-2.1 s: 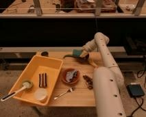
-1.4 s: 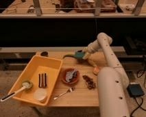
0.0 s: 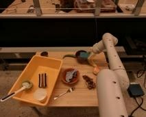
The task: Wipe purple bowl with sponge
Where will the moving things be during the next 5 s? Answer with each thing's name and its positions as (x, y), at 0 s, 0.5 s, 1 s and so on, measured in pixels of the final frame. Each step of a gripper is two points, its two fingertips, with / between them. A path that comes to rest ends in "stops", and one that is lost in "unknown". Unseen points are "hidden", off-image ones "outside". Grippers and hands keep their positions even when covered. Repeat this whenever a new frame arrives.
green sponge: (85, 55) (85, 55) (85, 55) (85, 55) (85, 55) (86, 55) (83, 55) (83, 53) (84, 51) (83, 52) (81, 53)
robot's right gripper: (88, 55)/(88, 54) (88, 55)/(88, 54) (88, 55)/(88, 54) (88, 55)/(88, 54) (88, 55)/(88, 54) (89, 55)/(89, 54) (86, 55)/(86, 54) (86, 52)/(86, 52) (87, 52)/(87, 51) (85, 51)/(85, 51) (82, 52)/(82, 51)

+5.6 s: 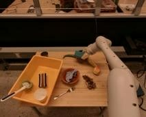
green sponge: (79, 54) (81, 53) (82, 52) (83, 50) (80, 52) (77, 54) (80, 54) (83, 52) (84, 50) (82, 50) (80, 52)
robot's right gripper: (82, 54)/(82, 53) (87, 54)/(87, 53) (87, 52)/(87, 51) (86, 51)/(87, 50) (83, 52)/(83, 51) (80, 54)/(81, 53) (85, 54)/(85, 53) (86, 52)/(86, 52) (88, 50)/(88, 50) (85, 50)/(85, 50) (83, 51)/(83, 51)

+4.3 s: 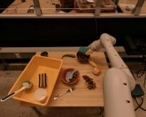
green sponge: (84, 50) (80, 51) (81, 52) (83, 53) (83, 52) (81, 51) (81, 52) (81, 53) (84, 53) (82, 51) (81, 52)
robot's right gripper: (87, 50)/(87, 49) (83, 51)/(83, 50) (83, 52)/(83, 52) (86, 53)/(87, 53) (86, 52)/(86, 51) (85, 51)/(86, 50) (83, 52)/(83, 52) (86, 53)/(86, 53) (87, 53)/(87, 53) (85, 51)/(86, 51) (83, 51)/(83, 51)

